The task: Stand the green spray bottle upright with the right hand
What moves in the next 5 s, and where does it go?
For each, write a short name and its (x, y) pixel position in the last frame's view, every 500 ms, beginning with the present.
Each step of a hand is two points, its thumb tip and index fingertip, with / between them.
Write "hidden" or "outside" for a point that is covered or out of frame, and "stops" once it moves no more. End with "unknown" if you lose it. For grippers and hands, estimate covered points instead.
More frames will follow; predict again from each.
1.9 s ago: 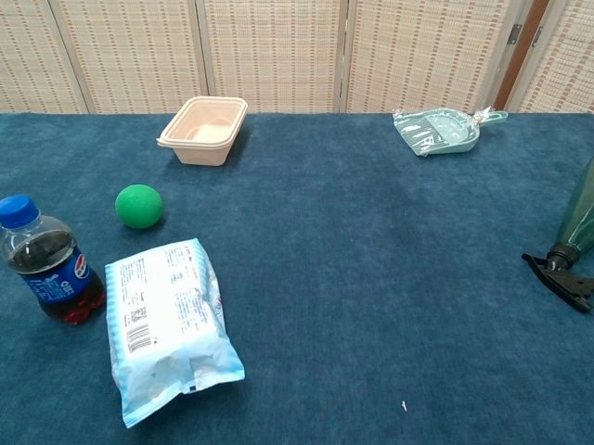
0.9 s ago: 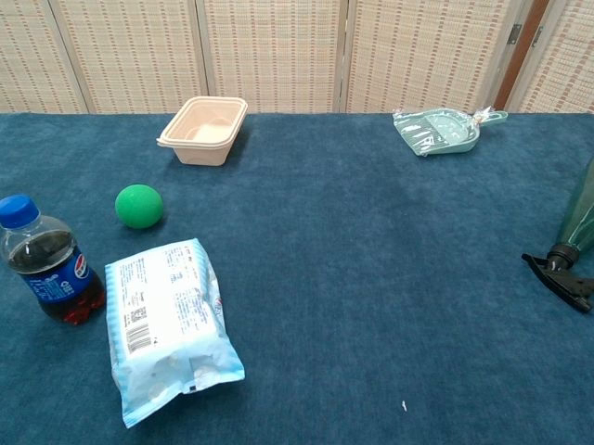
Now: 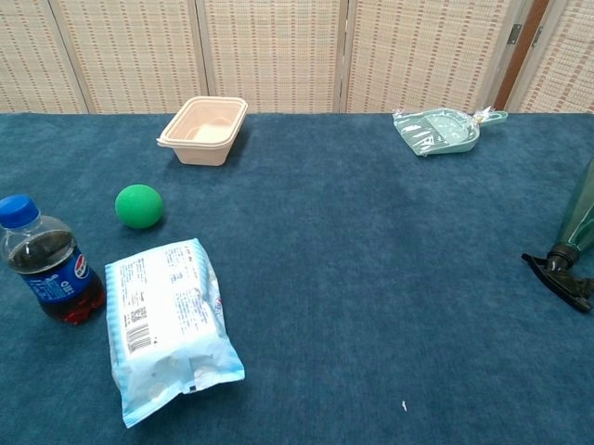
green spray bottle: (577, 235) (577, 235) (577, 235) (577, 235) (577, 236) (578, 236) (579, 236) (580, 235) (575, 234) (562, 229) (564, 232)
right robot hand: outside outside outside (592, 185)/(583, 175) (592, 186)/(559, 181) (592, 189)/(554, 189) (592, 187)/(549, 193) (587, 183)/(540, 195) (575, 197)/(532, 214) (574, 190)/(528, 207) (586, 191)/(554, 218)

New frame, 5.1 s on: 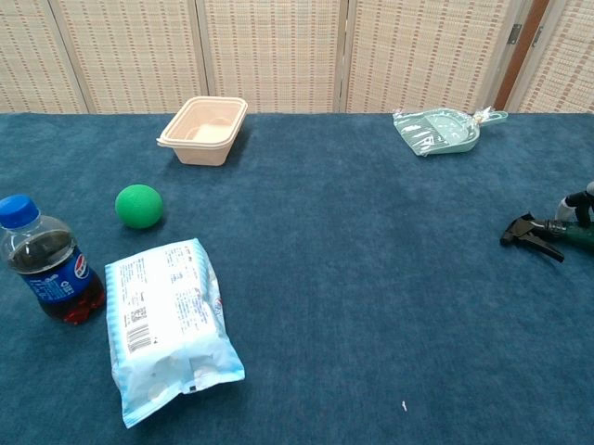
green spray bottle: (564, 233) (573, 242) (568, 221) (566, 165) (583, 94) hidden hidden (575, 206) (569, 215) (564, 228) (559, 237)
right robot hand: (588, 191)/(559, 220) (592, 222)/(577, 230) (592, 204)/(575, 209) (592, 167)/(572, 167) outside outside outside outside outside outside outside

